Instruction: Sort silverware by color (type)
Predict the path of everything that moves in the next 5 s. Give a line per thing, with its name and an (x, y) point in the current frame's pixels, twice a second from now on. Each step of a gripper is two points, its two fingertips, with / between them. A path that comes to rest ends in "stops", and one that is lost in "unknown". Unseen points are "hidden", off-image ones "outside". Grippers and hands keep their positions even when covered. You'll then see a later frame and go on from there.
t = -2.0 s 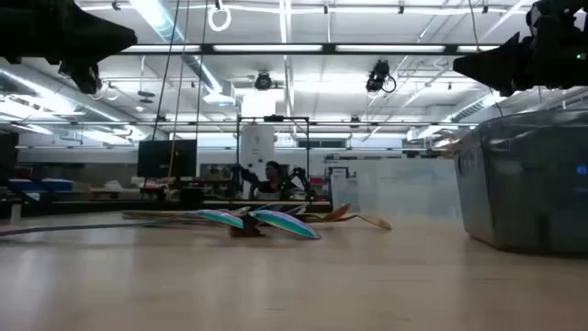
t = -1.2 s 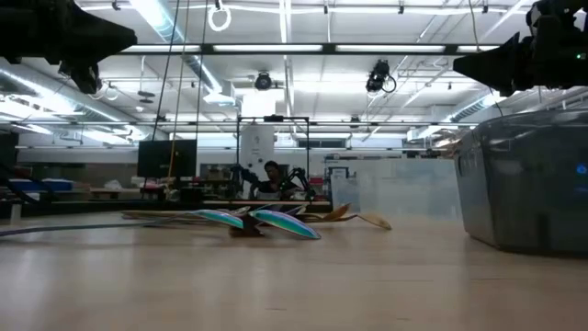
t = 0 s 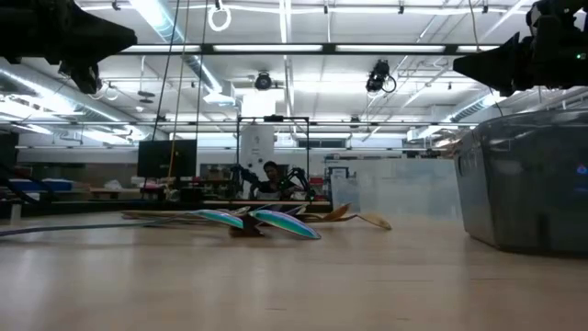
iridescent spoon: (237, 222) (237, 222) (237, 222) (237, 222) (237, 222) (237, 222) (237, 222) (237, 222) (237, 222) (236, 222) (236, 204)
robot's left gripper: (136, 38)/(134, 33) (135, 28)/(133, 22) outside (166, 24)/(165, 18) (176, 54)/(176, 41) (177, 58)/(178, 45) (180, 68)/(182, 57) (178, 68)/(178, 55) (184, 71)/(181, 59) (157, 96)/(150, 80) (151, 101)/(145, 85)
robot's right gripper: (452, 65)/(451, 68) (452, 67)/(452, 69) (462, 32)/(461, 41) (431, 38)/(431, 46) (347, 80)/(350, 84) (288, 124)/(290, 127) (277, 172)/(277, 172) (261, 161)/(259, 164) (281, 192)/(268, 178) (282, 215)/(265, 197) (267, 218)/(259, 209)

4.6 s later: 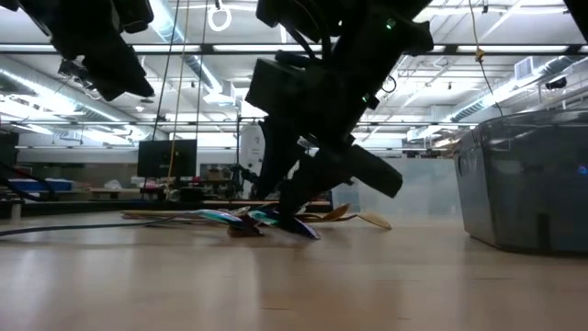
iridescent spoon: (235, 222) (236, 199) (237, 176) (237, 148) (238, 118) (239, 87) (241, 84) (243, 88) (244, 91) hidden hidden
robot's left gripper: (151, 92)/(143, 76) (152, 109)/(146, 95) (184, 127)/(175, 122) (208, 119)/(193, 116) (213, 137)/(200, 136) (208, 148)/(202, 149) (205, 154)/(204, 154) (205, 129)/(205, 128) (220, 123)/(220, 123) (276, 44)/(276, 41) (288, 9)/(288, 6)
robot's right gripper: (275, 213)/(260, 196) (265, 216)/(260, 211) (267, 160)/(265, 159) (284, 89)/(283, 89) (277, 39)/(276, 40) (278, 37)/(278, 37) (290, 58)/(286, 61) (307, 30)/(300, 44) (314, 50)/(312, 46) (303, 18)/outside (294, 16)/outside

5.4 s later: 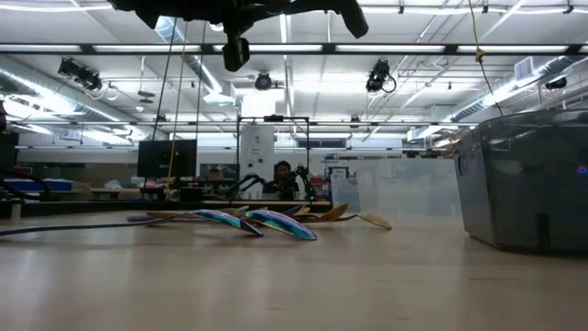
iridescent spoon: hidden hidden (307, 27) (323, 58) (357, 103) (378, 127) (394, 146) (407, 164) (413, 181) (417, 198) (419, 205)
robot's left gripper: (290, 5)/(290, 1) (293, 4)/outside (289, 19)/outside (253, 73)/(252, 57) (243, 87)/(244, 72) (261, 78)/(261, 66) (256, 93)/(255, 83) (249, 107)/(249, 96) (247, 111)/(247, 100) (232, 131)/(231, 123) (196, 162)/(193, 156)
robot's right gripper: (286, 14)/(281, 2) (286, 16)/(285, 15) (290, 21)/(289, 20) (310, 59)/(309, 58) (345, 109)/(344, 109) (384, 125)/(383, 126) (398, 156)/(398, 156) (413, 168)/(413, 169) (418, 179)/(418, 179) (414, 198)/(415, 198) (409, 166)/(409, 168)

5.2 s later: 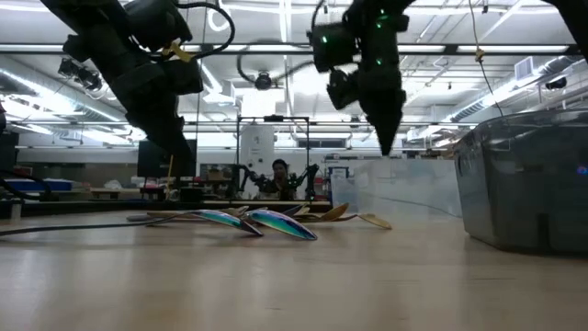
iridescent spoon: (140, 223) (140, 223) (140, 223) (140, 223) (140, 223) (139, 224) (159, 201) (186, 171) (218, 145) (261, 137) (286, 127)
iridescent spoon: (248, 221) (248, 221) (248, 221) (248, 221) (248, 221) (248, 221) (254, 220) (262, 219) (268, 218) stops
robot's left gripper: (194, 163)/(191, 157) (199, 152)/(194, 142) (167, 160)/(159, 143) (134, 212)/(120, 203) (106, 229)/(80, 234) (86, 247)/(75, 252) (98, 234)/(94, 236) (146, 203)/(144, 205) (194, 156)/(192, 156) (245, 151)/(246, 151) (271, 132)/(272, 129)
robot's right gripper: (383, 150)/(384, 153) (319, 119)/(321, 125) (296, 105)/(297, 111) (293, 96)/(293, 102) (294, 96)/(294, 102) (295, 93)/(295, 99) (294, 89)/(294, 96) (294, 80)/(293, 87) (273, 63)/(273, 71) (290, 71)/(289, 65) (311, 105)/(304, 96)

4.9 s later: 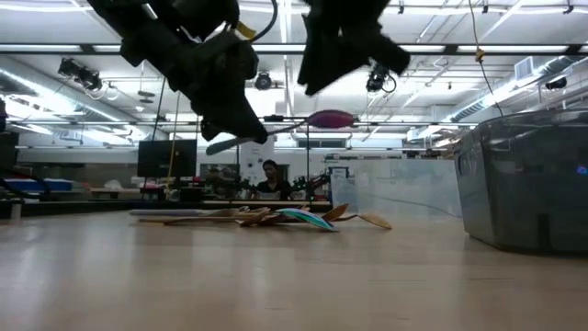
iridescent spoon: (285, 130) (295, 111) (298, 105) (303, 107) (326, 116) (367, 125) (389, 137) (409, 150) (422, 164) (429, 177) (422, 201)
robot's left gripper: (267, 138)/(268, 135) (283, 116)/(284, 112) (288, 107)/(290, 102) (291, 106)/(294, 95) (270, 135)/(272, 120) (255, 149)/(255, 139) (253, 128)/(251, 121) (250, 105)/(246, 100) (262, 136)/(257, 141) (251, 159)/(245, 168) (225, 200)/(216, 210)
robot's right gripper: (310, 97)/(303, 87) (301, 116)/(293, 107) (296, 118)/(291, 113) (295, 118)/(295, 118) (318, 131)/(318, 131) (361, 142)/(361, 141) (376, 141)/(376, 141) (399, 163)/(399, 163) (412, 180)/(412, 180) (419, 183)/(419, 183) (416, 172)/(417, 172)

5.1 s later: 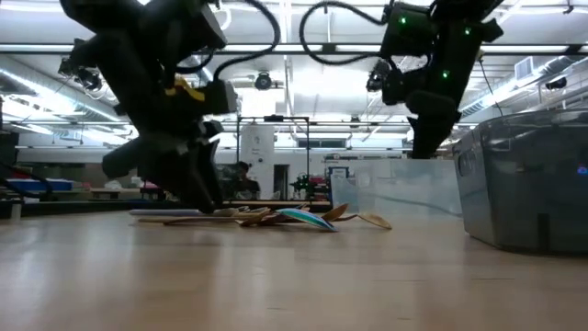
silver spoon: (188, 212) (188, 212) (188, 212) (187, 212) (214, 181) (252, 138) (277, 103) (291, 70) (294, 59) (297, 49) (297, 49)
robot's left gripper: (222, 203)/(213, 213) (207, 192)/(204, 198) (189, 214)/(189, 218) (185, 223)/(185, 225) (191, 184)/(191, 184) (253, 144)/(255, 143) (283, 105)/(285, 99) (301, 54)/(303, 46) stops
robot's right gripper: (413, 168)/(414, 168) (410, 153)/(411, 153) (397, 148)/(399, 148) (392, 143)/(393, 143) (384, 134)/(384, 135) (372, 125)/(372, 125) (337, 74)/(334, 66) (311, 53)/(306, 40) (296, 63)/(289, 45) (291, 65)/(282, 46) (285, 59)/(281, 49)

